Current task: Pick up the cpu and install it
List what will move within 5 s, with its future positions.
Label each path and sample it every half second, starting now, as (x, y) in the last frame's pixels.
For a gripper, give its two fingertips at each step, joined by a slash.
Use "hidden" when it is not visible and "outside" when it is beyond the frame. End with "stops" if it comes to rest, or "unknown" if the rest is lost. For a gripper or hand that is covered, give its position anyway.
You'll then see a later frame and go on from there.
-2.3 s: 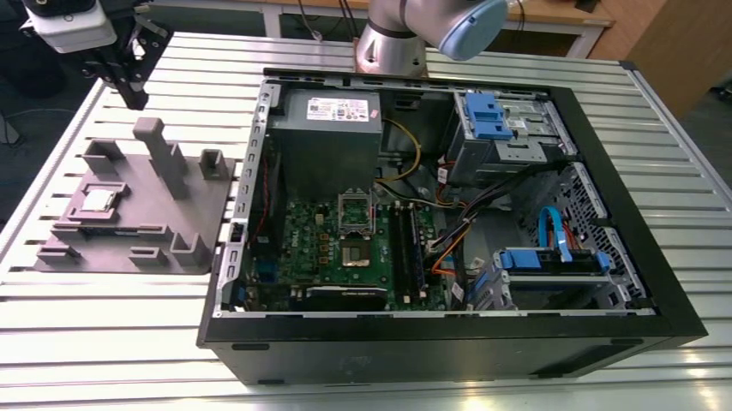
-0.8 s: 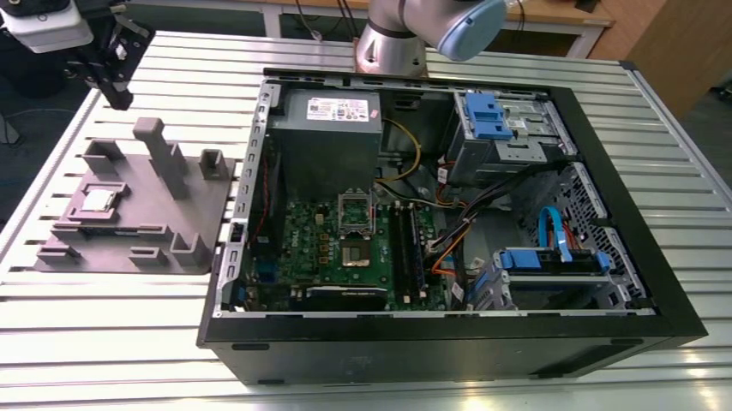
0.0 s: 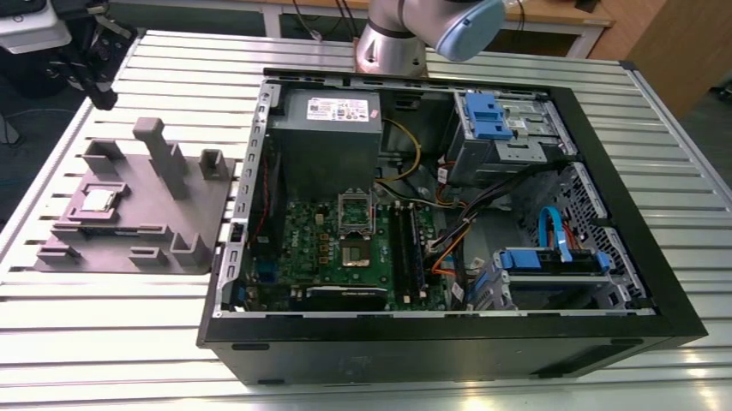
gripper: (118, 112)/(117, 112) (103, 113)/(102, 113) (88, 114)/(86, 114) (70, 114)/(69, 114) (58, 115)/(56, 115) (46, 115)/(45, 115) (39, 115)/(37, 115) (38, 115)/(36, 115) (38, 115)/(36, 115) (37, 115)/(36, 115) (46, 116)/(27, 114)

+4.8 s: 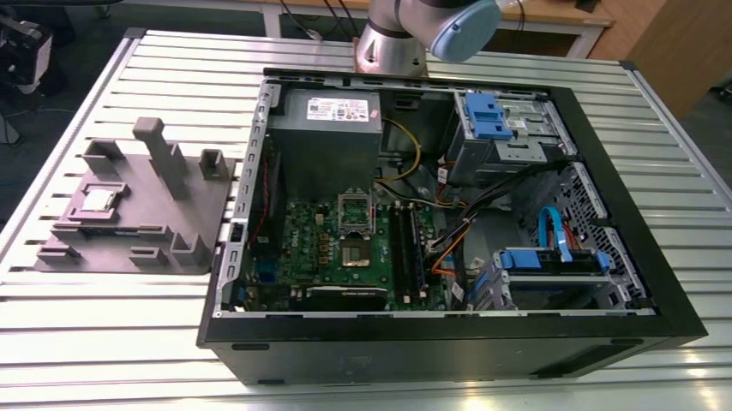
gripper: (41, 116)/(33, 115) (50, 116)/(23, 114) (56, 116)/(15, 112) (56, 116)/(15, 112) (57, 116)/(15, 113) (58, 118)/(17, 115) (61, 123)/(20, 119) (64, 127)/(24, 124) (66, 129)/(26, 126) (69, 132)/(29, 129) (74, 135)/(28, 132)

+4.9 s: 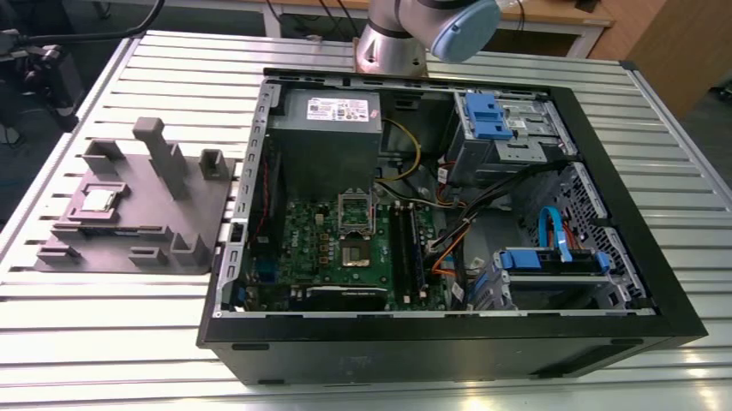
gripper: (72, 134)/(29, 132) (80, 139)/(28, 136) (83, 144)/(32, 143) (87, 147)/(36, 146) (88, 149)/(38, 147) (88, 149)/(38, 148) (89, 150)/(39, 149) (91, 153)/(42, 152) (95, 157)/(46, 156) (98, 161)/(49, 160) (103, 169)/(55, 168)

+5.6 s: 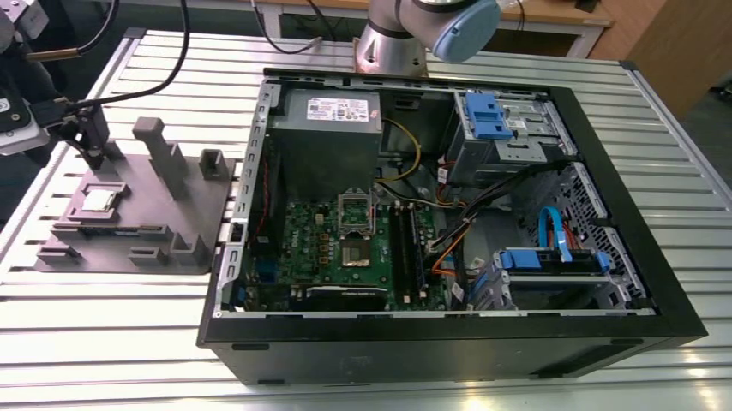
gripper: (104, 171)/(57, 170) (104, 171)/(57, 170) (104, 171)/(57, 170) (105, 172)/(57, 172) (107, 176)/(60, 177) (110, 181)/(64, 181) (114, 185)/(68, 186) (117, 189)/(72, 190) (119, 193)/(76, 193) (122, 197)/(79, 197) (124, 201)/(81, 201)

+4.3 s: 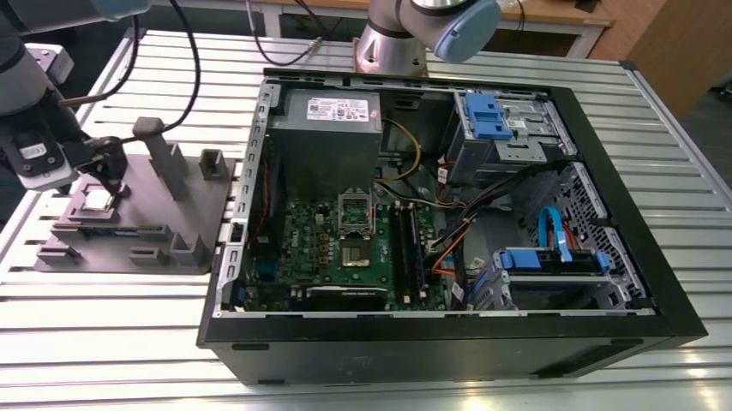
gripper: (121, 196)/(78, 196) (123, 200)/(80, 200) (124, 201)/(81, 201) (126, 202)/(83, 202) (127, 204)/(85, 204) (129, 205)/(87, 205) stops

